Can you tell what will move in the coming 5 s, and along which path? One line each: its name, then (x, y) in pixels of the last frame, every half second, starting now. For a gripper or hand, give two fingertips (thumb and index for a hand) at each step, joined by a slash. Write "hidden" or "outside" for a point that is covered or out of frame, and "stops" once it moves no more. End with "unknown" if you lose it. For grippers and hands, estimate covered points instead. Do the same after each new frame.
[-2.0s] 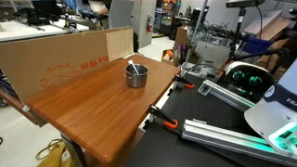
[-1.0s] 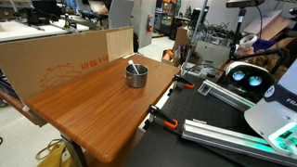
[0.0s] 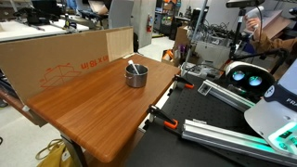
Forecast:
operator's hand: (252, 19)/(247, 21) (248, 32)/(243, 36) (246, 44)/(240, 48) (247, 50)/(241, 54) (247, 53)/(242, 57) stops
gripper: outside (160, 25)/(147, 23) (147, 40)/(131, 41) (141, 52)/(125, 55) (138, 60)/(122, 63) (137, 65)/(121, 69) (132, 68)/(124, 70) (130, 68)/(125, 70) (134, 67)/(122, 71) (134, 62)/(118, 66) (136, 63)/(121, 67)

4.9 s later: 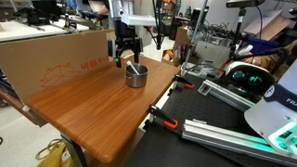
white marker with black cap: (136, 72) (136, 72) (134, 72) (131, 69) (127, 64) (123, 66) (121, 85) (120, 95) (119, 98) stops
operator's hand: (248, 53)/(242, 57) (247, 53)/(241, 57) (247, 52)/(241, 56) (245, 50)/(239, 54) (244, 47)/(237, 52) (242, 49)/(236, 54) outside outside outside outside (244, 45)/(238, 50)
gripper: (136, 63)/(120, 67) (134, 66)/(125, 69) (131, 65)/(127, 66) (130, 62)/(126, 63) (124, 43)/(119, 43) (120, 53)/(116, 52) (117, 75)/(112, 76) (115, 88)/(110, 90) (114, 91)/(108, 94) (117, 85)/(101, 93) (111, 78)/(91, 87)

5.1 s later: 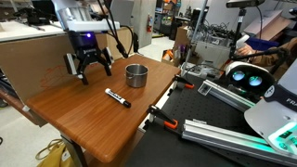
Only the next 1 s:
operator's hand: (244, 45)/(238, 50) (250, 36)/(244, 41) outside
gripper: (110, 76)/(89, 84) (106, 48)/(81, 52) (110, 48)/(86, 51)

